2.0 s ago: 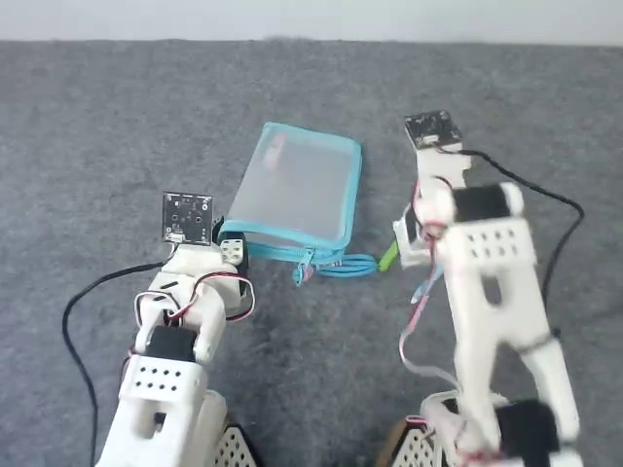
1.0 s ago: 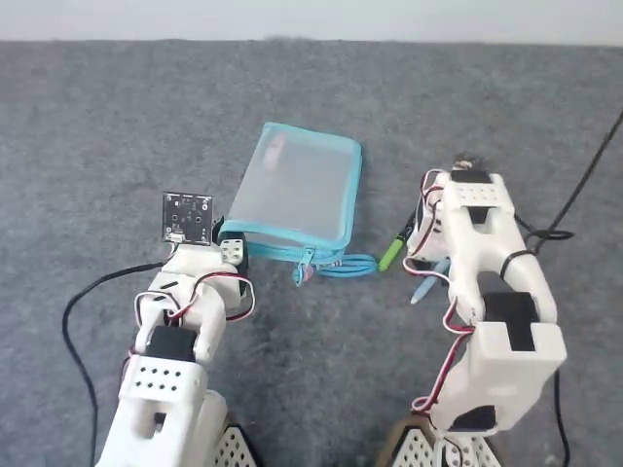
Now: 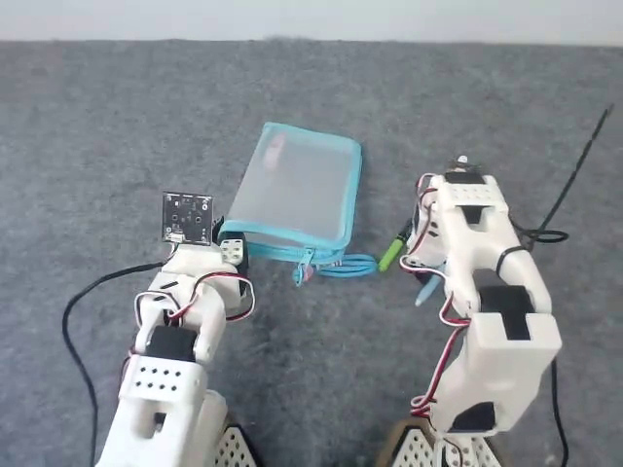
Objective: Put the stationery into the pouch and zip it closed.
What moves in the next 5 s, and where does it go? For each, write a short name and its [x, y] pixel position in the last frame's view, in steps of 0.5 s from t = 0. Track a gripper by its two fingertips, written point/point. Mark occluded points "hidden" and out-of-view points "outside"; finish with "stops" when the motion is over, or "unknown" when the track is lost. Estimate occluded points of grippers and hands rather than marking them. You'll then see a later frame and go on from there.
translucent pouch with blue zipper: [294, 193] [294, 193] [294, 193] [294, 193] [294, 193] [290, 188] [280, 182] [277, 181] [281, 184] [281, 188] [271, 188]
light blue pen: [444, 265] [444, 256] [428, 217] [358, 248] [315, 277] [306, 245] [294, 224] [290, 222] [289, 226] [279, 223] [265, 212]
small pink eraser: [274, 152] [274, 152] [274, 152] [274, 152] [274, 152] [263, 149] [243, 145] [236, 145] [243, 146] [253, 148] [246, 148]
left gripper: [216, 220]/[223, 218] [216, 220]/[223, 218] [216, 220]/[223, 218] [216, 220]/[223, 218] [216, 220]/[223, 218] [216, 220]/[223, 218] [216, 220]/[223, 218] [215, 220]/[222, 218] [215, 221]/[222, 219] [209, 222]/[216, 220] [199, 221]/[205, 219]
right gripper: [422, 274]/[458, 272] [437, 262]/[453, 263] [429, 235]/[444, 233] [368, 267]/[379, 259] [321, 287]/[331, 277] [303, 251]/[314, 242] [292, 226]/[309, 214] [323, 196]/[352, 182] [368, 188]/[404, 178] [397, 214]/[434, 208] [400, 221]/[435, 218]

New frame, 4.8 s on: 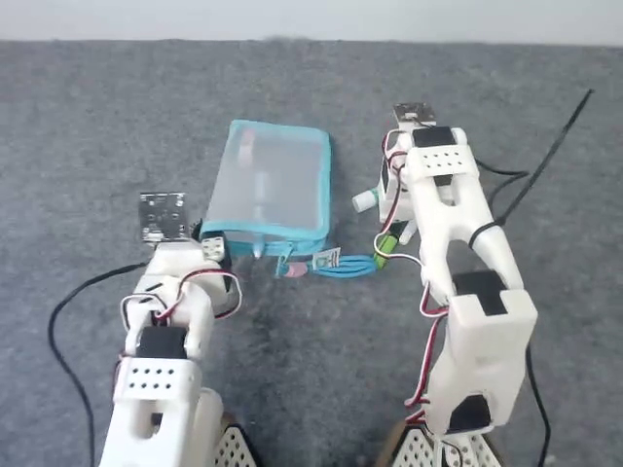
cream and white pen: [428, 197] [428, 197] [439, 202] [443, 204] [446, 206] [449, 208] [448, 208] [432, 196] [373, 233] [319, 274] [305, 248]
green and black marker: [405, 219] [406, 221] [423, 222] stops
small pink eraser: [246, 148] [246, 148] [246, 148] [246, 148] [246, 148] [246, 148] [246, 148] [246, 148] [246, 148] [246, 148] [228, 148]
right gripper: [397, 223]/[435, 217] [404, 219]/[435, 220] [424, 217]/[454, 219] [431, 217]/[459, 221] [435, 219]/[462, 224] [438, 226]/[459, 229] [439, 228]/[455, 229] [431, 215]/[445, 213] [382, 251]/[393, 244] [333, 288]/[342, 279] [316, 262]/[325, 253]

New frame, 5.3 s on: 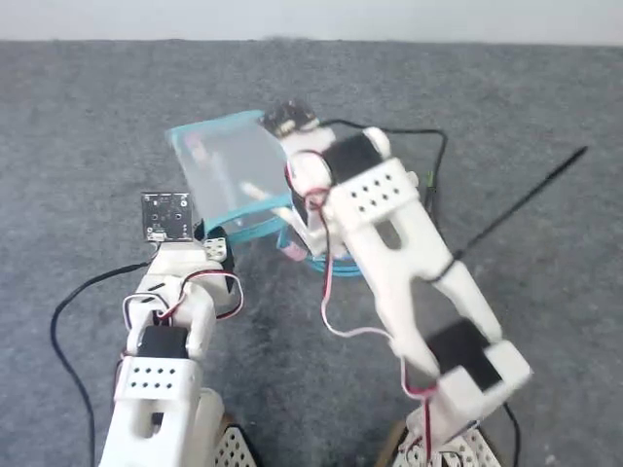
translucent pouch with blue zipper: [243, 174] [275, 177] [286, 183] [279, 188] stops
light blue pen: [234, 196] hidden [274, 184] [265, 183] stops
cream and white pen: [286, 213] [282, 188] [281, 186] [283, 187] [289, 185] stops
green and black marker: [424, 223] [424, 223] [424, 223] [424, 223] [424, 223] [425, 223] [428, 224] [419, 227] [348, 250] [317, 277] [317, 280]
small pink eraser: [197, 149] [255, 153] [262, 148] stops
left gripper: [200, 221]/[206, 219] [236, 221]/[243, 222] [239, 222]/[246, 223] [212, 222]/[219, 220] stops
right gripper: [297, 228]/[307, 218] [286, 205]/[308, 193] [325, 175]/[354, 161] [399, 186]/[433, 182] [397, 232]/[435, 224] [408, 239]/[443, 234] [416, 248]/[439, 246] [411, 251]/[425, 249] [352, 269]/[363, 262] [320, 287]/[330, 277] [313, 283]/[322, 273]

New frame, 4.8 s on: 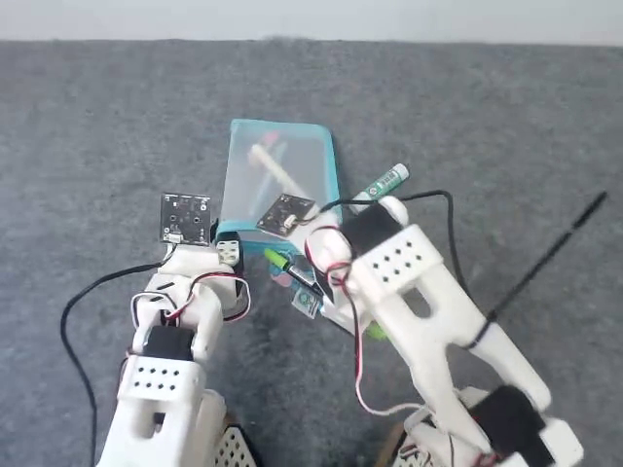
green and black marker: [324, 294] [309, 259] [299, 214] [296, 203] [277, 209] [258, 214] [257, 213] [260, 212] stops
green and white glue stick: [380, 189] [380, 189] [380, 189] hidden hidden [380, 189] [380, 189] [381, 190] [382, 192] [397, 197] [410, 207]
left gripper: [213, 221]/[220, 219] [217, 221]/[224, 220] [235, 223]/[242, 222] [243, 225]/[250, 225] [224, 226]/[232, 226] [206, 227]/[213, 227] stops
right gripper: [319, 297]/[329, 287] [306, 264]/[316, 254] [298, 221]/[311, 211] [301, 207]/[325, 195] [343, 207]/[371, 196] [385, 206]/[417, 196] [375, 187]/[413, 186] [367, 189]/[407, 193] [362, 198]/[403, 206] [385, 219]/[411, 220] [397, 228]/[418, 224]

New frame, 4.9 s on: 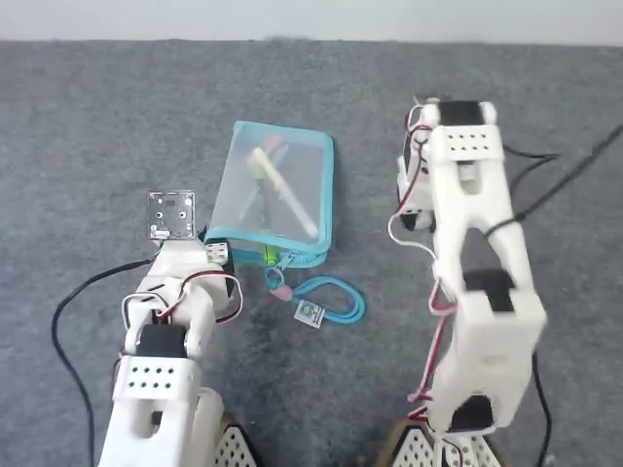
translucent pouch with blue zipper: [274, 195] [274, 195] [274, 195] [274, 193] [277, 185] [284, 183] [292, 194] [281, 198] [270, 202] [266, 203] [264, 200]
light blue pen: [263, 184] [263, 184] [263, 184] [262, 182] [262, 176] [273, 176] [280, 180] [268, 184] [256, 188] stops
cream and white pen: [285, 193] [285, 193] [285, 193] [284, 190] [282, 179] [294, 176] [309, 188] [308, 192] [306, 196] stops
green and black marker: [264, 211] [264, 211] [264, 211] [266, 207] [275, 195] [283, 190] [294, 188] [287, 191] [279, 194] stops
green and white glue stick: [425, 197] [347, 247] [293, 283] [281, 258] [289, 225] hidden [288, 213] [280, 209] [272, 205] [269, 203] [268, 200]
small pink eraser: [267, 150] [267, 150] [267, 150] [263, 149] [250, 146] [259, 148] [273, 153] [260, 163] [247, 173] [241, 177] [241, 176]
left gripper: [203, 228]/[210, 227] [203, 228]/[210, 227] [203, 228]/[210, 227] [209, 228]/[216, 227] [237, 231]/[245, 231] [252, 231]/[259, 232] [234, 230]/[242, 232] [219, 227]/[227, 230] [204, 224]/[212, 228] [197, 223]/[206, 227] [197, 221]/[208, 226]
right gripper: [410, 219]/[432, 217] [345, 264]/[361, 253] [300, 297]/[312, 281] [288, 275]/[301, 259] [290, 231]/[307, 217] [290, 203]/[319, 186] [307, 184]/[343, 162] [301, 210]/[337, 186] [295, 236]/[331, 209] [293, 234]/[330, 212] [303, 223]/[323, 209]

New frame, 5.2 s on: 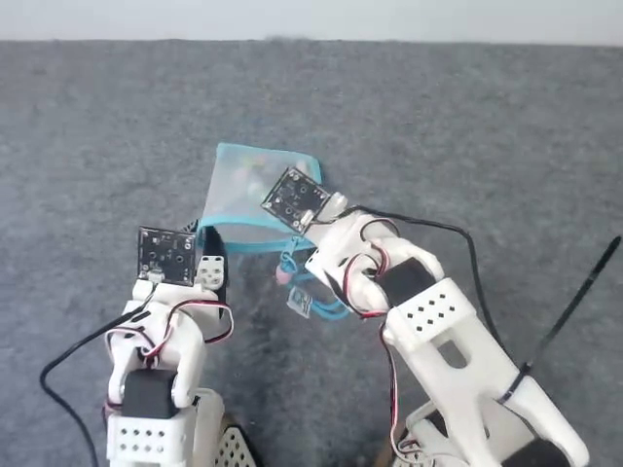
translucent pouch with blue zipper: [264, 199] [274, 196] [273, 197] [268, 197] [265, 197] [265, 197] [262, 197] [257, 187] [278, 159] [296, 154] [281, 170]
light blue pen: [253, 188] [260, 185] [261, 184] [260, 182] [259, 182] [259, 182] [256, 180] [250, 170] [275, 148] [292, 149] [282, 161]
cream and white pen: [303, 196] hidden hidden [307, 189] [305, 190] [305, 190] [302, 188] [289, 183] hidden hidden hidden
green and black marker: [275, 195] [284, 188] [285, 186] [282, 184] [280, 182] [280, 182] [277, 181] [269, 172] [285, 151] [300, 153] [290, 165]
green and white glue stick: [268, 199] [274, 194] [274, 191] [268, 190] [267, 190] [267, 190] [264, 189] [259, 181] [287, 163] [303, 161] [290, 175]
small pink eraser: [240, 176] [245, 175] [247, 174] [245, 170] [244, 169] [244, 169] [241, 168] [229, 162] hidden hidden hidden
left gripper: [197, 221]/[209, 226] [196, 221]/[241, 226] [213, 228]/[235, 230] [198, 221]/[218, 225] [198, 219]/[206, 222] [198, 219]/[206, 222] [197, 219]/[206, 222] [195, 218]/[211, 221] [189, 215]/[238, 219] [238, 234]/[272, 245] [259, 239]/[311, 265]
right gripper: [308, 219]/[320, 208] [325, 212]/[335, 203] [327, 209]/[338, 200] [321, 213]/[336, 201] [298, 248]/[331, 220] [298, 253]/[341, 218] [278, 251]/[328, 212] [278, 229]/[303, 208] [315, 195]/[325, 185] [331, 178]/[341, 168] [311, 196]/[321, 186]

